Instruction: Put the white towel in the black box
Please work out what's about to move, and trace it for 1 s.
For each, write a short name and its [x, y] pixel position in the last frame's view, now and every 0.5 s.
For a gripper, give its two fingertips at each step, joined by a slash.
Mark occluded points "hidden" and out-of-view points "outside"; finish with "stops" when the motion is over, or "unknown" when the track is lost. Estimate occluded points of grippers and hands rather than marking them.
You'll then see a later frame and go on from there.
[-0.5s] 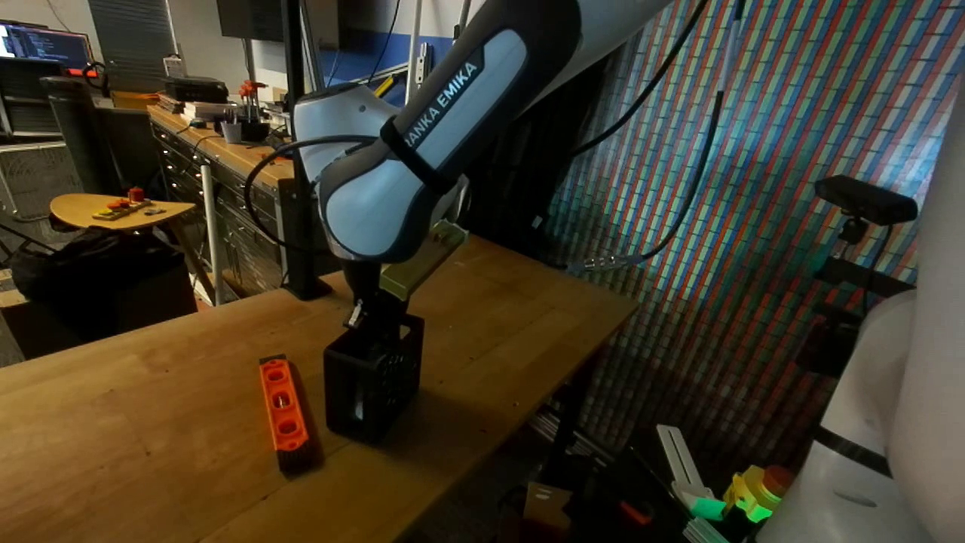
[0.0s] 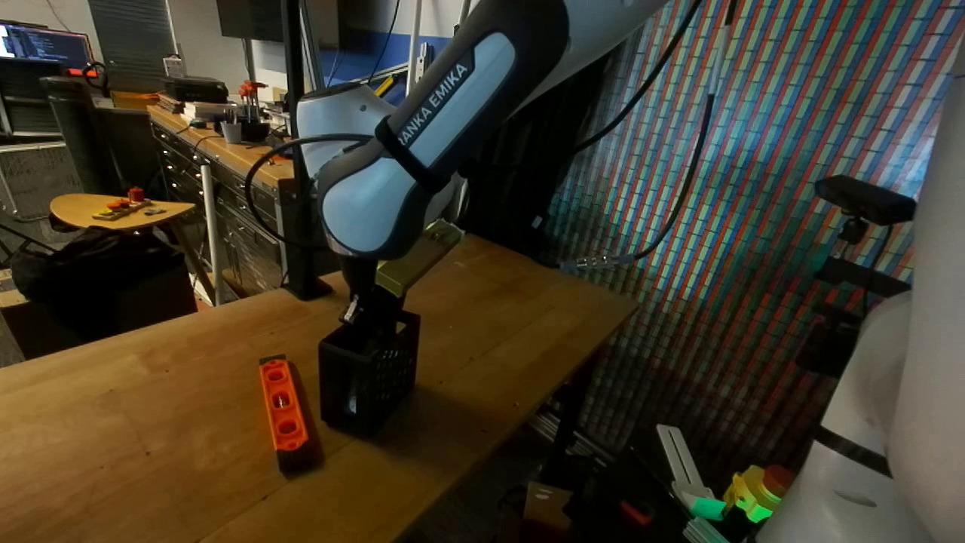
gripper: [388, 336]/[385, 340] [385, 330]/[382, 334] [388, 265]/[384, 269]

